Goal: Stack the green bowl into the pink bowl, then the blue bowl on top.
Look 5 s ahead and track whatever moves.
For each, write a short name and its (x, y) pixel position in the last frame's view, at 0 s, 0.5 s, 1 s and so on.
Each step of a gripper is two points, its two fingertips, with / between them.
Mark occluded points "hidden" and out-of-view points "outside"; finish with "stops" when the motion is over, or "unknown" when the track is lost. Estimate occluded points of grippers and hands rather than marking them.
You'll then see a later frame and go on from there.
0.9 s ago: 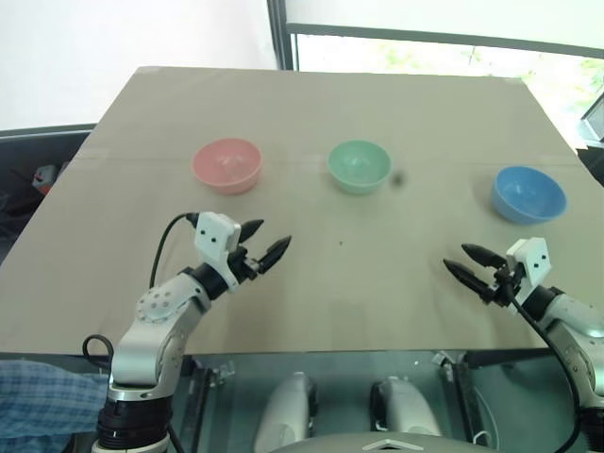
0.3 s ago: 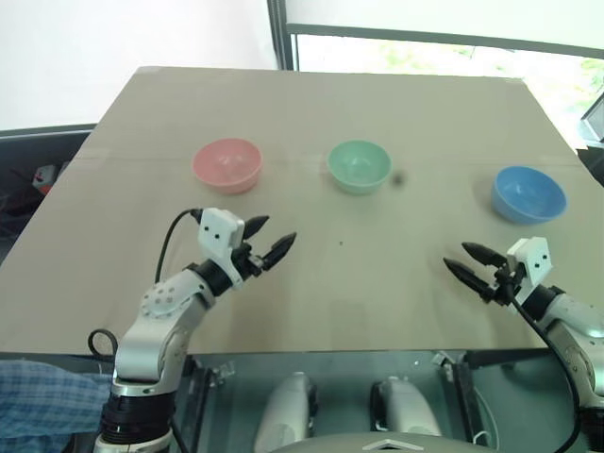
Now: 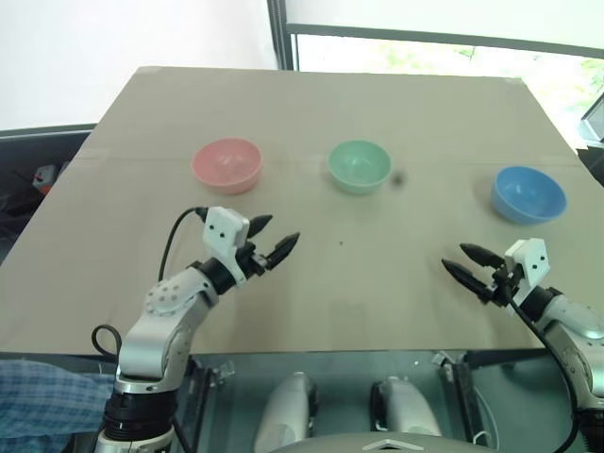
pink bowl: (227, 166) (227, 166) (227, 166) (227, 166) (220, 162) (265, 156) (344, 240) stops
left gripper: (274, 215)/(300, 232) (243, 185)/(272, 196) (231, 171)/(263, 179) (229, 178)/(263, 190) (247, 174)/(256, 175) (286, 175)/(294, 177) (350, 267)/(350, 277) (304, 221)/(318, 239) (258, 175)/(285, 201) (240, 192)/(270, 216) (235, 196)/(268, 218)
right gripper: (460, 244)/(441, 259) (436, 227)/(420, 247) (423, 204)/(406, 226) (419, 207)/(403, 232) (421, 210)/(403, 236) (422, 211)/(405, 237) (425, 212)/(407, 238) (416, 191)/(399, 216) (407, 169)/(392, 193) (350, 162)/(340, 185) (342, 175)/(334, 193)

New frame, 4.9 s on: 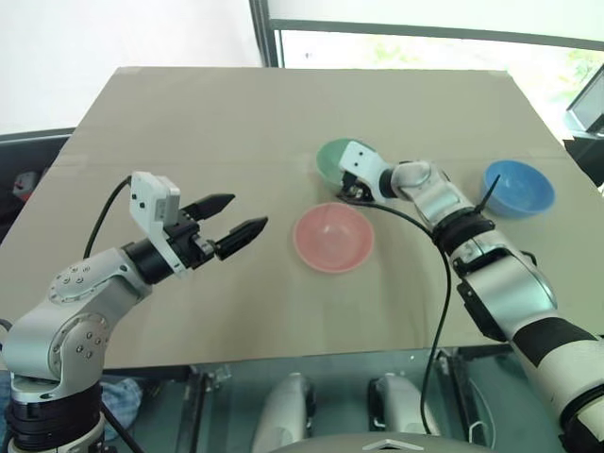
green bowl: (347, 165) (355, 160) (343, 146) (337, 237) (341, 235) stops
blue bowl: (528, 194) (528, 194) (528, 194) (528, 194) (528, 194) (528, 194) (528, 191) (425, 169) (355, 211) (344, 226) (344, 229)
left gripper: (235, 195)/(268, 217) (235, 197)/(268, 220) (262, 192)/(288, 220) (276, 175)/(294, 205) (315, 174)/(330, 207) (345, 174)/(358, 210) (344, 178)/(357, 214) (296, 194)/(309, 229) (274, 203)/(287, 237) (260, 213)/(279, 245) (246, 226)/(272, 254)
right gripper: (343, 174)/(335, 194) (337, 180)/(332, 186) (340, 170)/(328, 185) (317, 208)/(311, 243) (441, 196)/(425, 218) (512, 199)/(491, 212) (502, 206)/(491, 212) (418, 193)/(401, 205) (347, 210)/(340, 232) (397, 227)/(387, 253) (476, 243)/(457, 271)

